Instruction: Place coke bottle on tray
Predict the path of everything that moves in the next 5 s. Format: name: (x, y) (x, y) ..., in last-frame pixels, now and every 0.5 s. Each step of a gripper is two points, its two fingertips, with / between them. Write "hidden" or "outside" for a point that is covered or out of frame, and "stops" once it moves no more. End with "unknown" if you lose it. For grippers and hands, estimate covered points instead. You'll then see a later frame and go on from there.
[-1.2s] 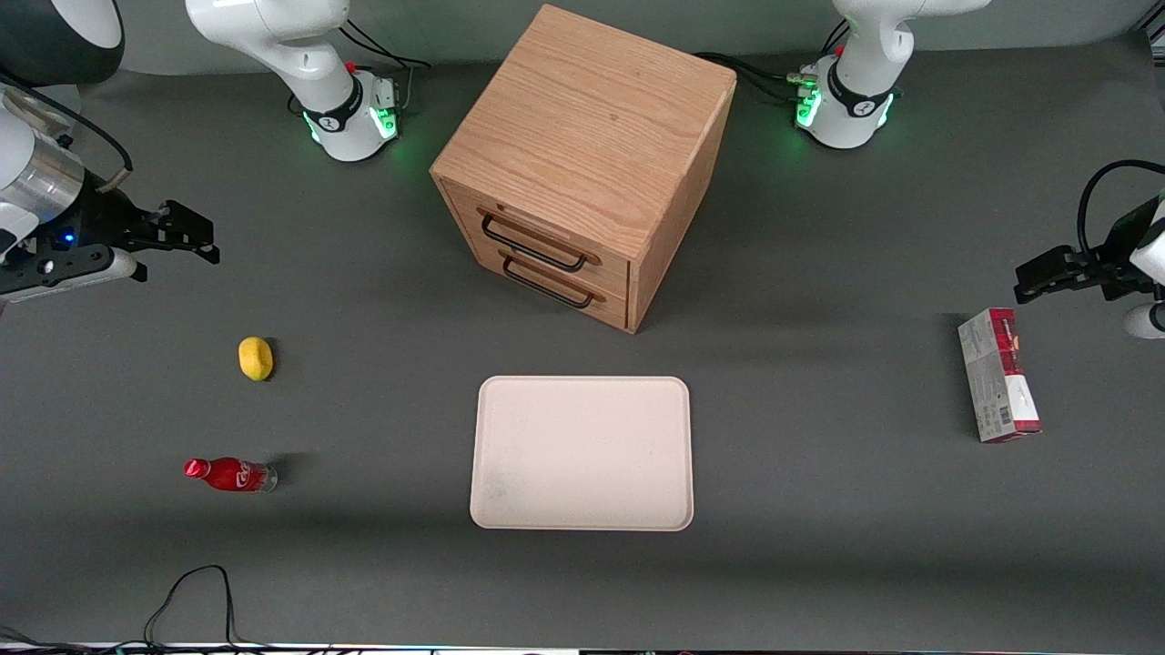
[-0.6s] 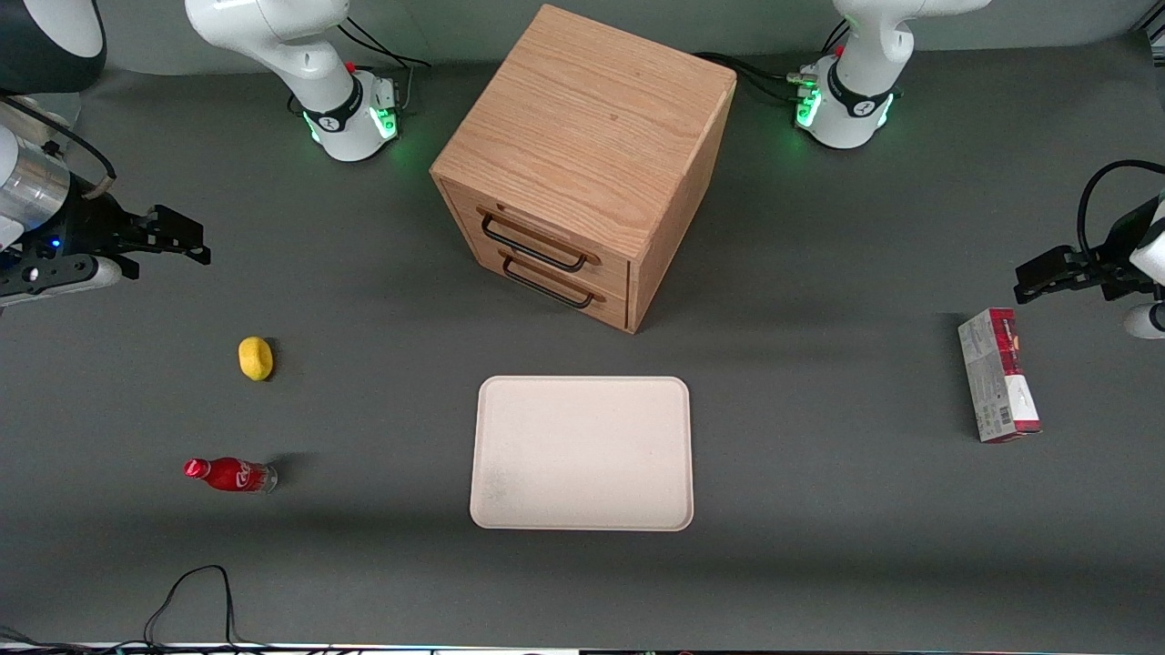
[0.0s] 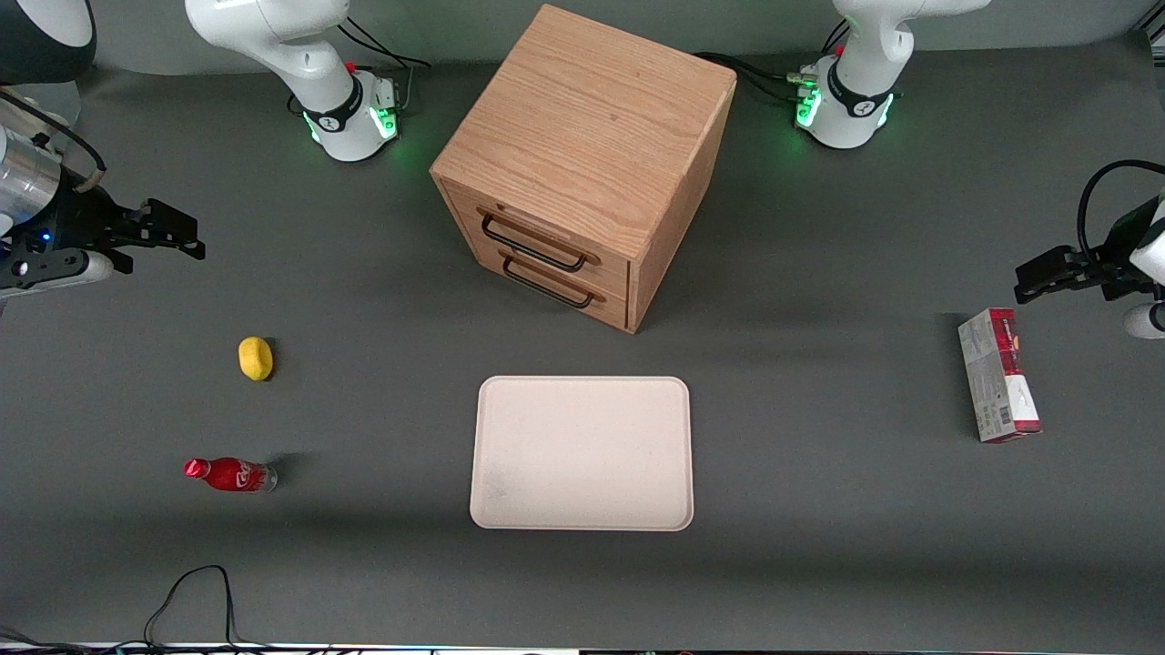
red coke bottle: (233, 475) (233, 475) (233, 475) (233, 475) (233, 475) (233, 475) (233, 475) (233, 475) (233, 475) (216, 452) (184, 410)
gripper: (135, 267)/(202, 254) (128, 274)/(196, 261) (122, 280)/(190, 269) (33, 329)/(104, 320) (31, 364)/(104, 354) (121, 448)/(183, 439) (175, 471)/(232, 461) (179, 468)/(234, 457) (178, 468)/(232, 457) (199, 465)/(217, 461) (199, 463)/(217, 459)

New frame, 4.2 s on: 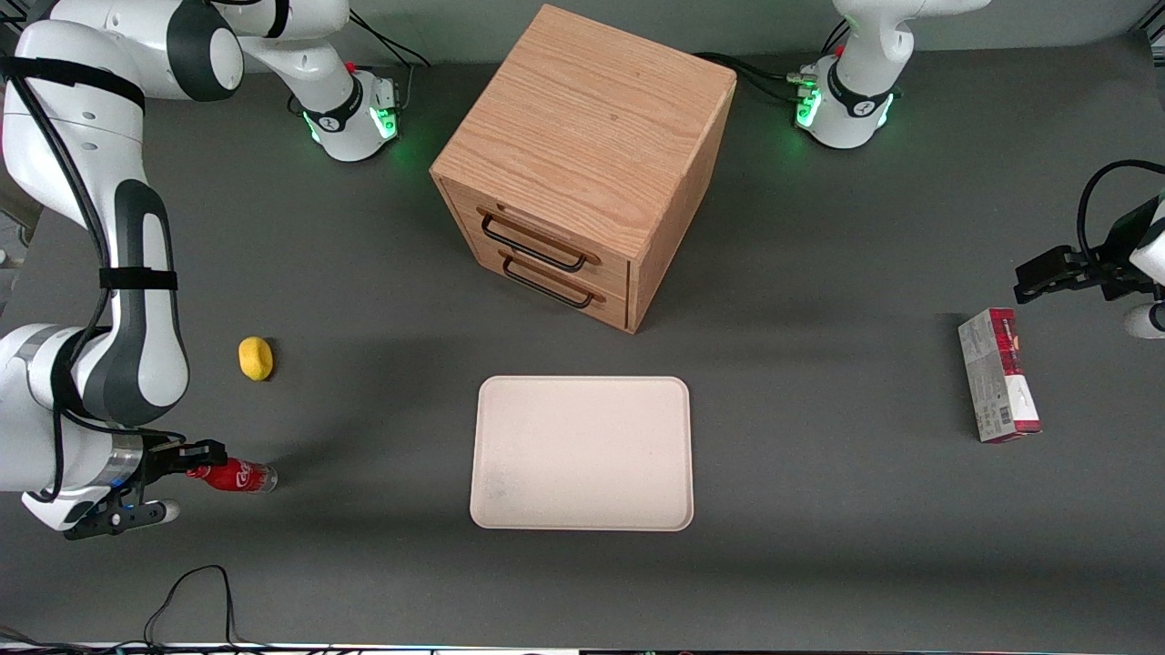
red coke bottle: (233, 475) (202, 433) (170, 391) (144, 352) (258, 371) (372, 391) (466, 417) (492, 466) (492, 479) stops
gripper: (190, 466)/(225, 459) (199, 465)/(217, 461) (188, 443)/(206, 439) (87, 331)/(110, 327) (166, 328)/(190, 325) (365, 345)/(388, 346) (443, 396)/(463, 399) (478, 445)/(496, 448) (472, 458)/(490, 461) (467, 457)/(496, 462) (449, 457)/(505, 465)

